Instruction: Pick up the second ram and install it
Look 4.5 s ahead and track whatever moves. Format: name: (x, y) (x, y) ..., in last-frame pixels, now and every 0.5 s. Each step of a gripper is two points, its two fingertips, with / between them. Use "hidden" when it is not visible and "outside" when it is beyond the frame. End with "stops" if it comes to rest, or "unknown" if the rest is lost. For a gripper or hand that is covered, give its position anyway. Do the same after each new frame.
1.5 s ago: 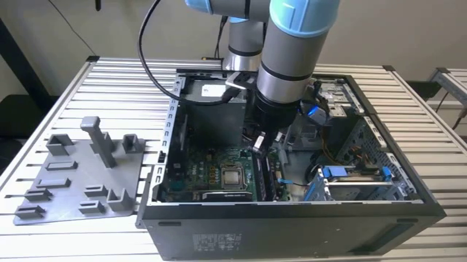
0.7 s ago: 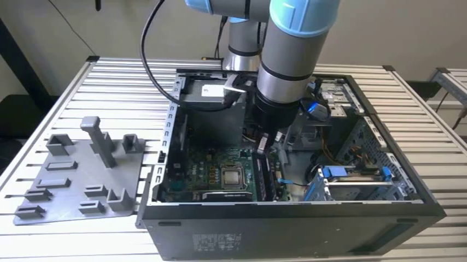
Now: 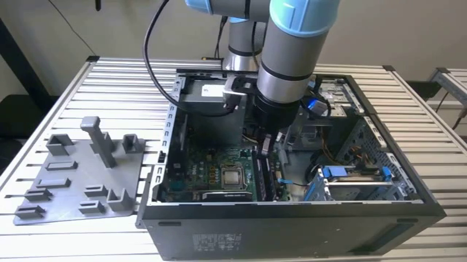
gripper: (261, 156)/(261, 156) (261, 156)/(261, 156) (261, 156)/(261, 156) (262, 156)/(262, 156) (262, 156)/(262, 156) (262, 160)/(262, 160) (262, 163)/(262, 163) (262, 165)/(262, 166) (261, 168)/(261, 168) (262, 164)/(262, 164)

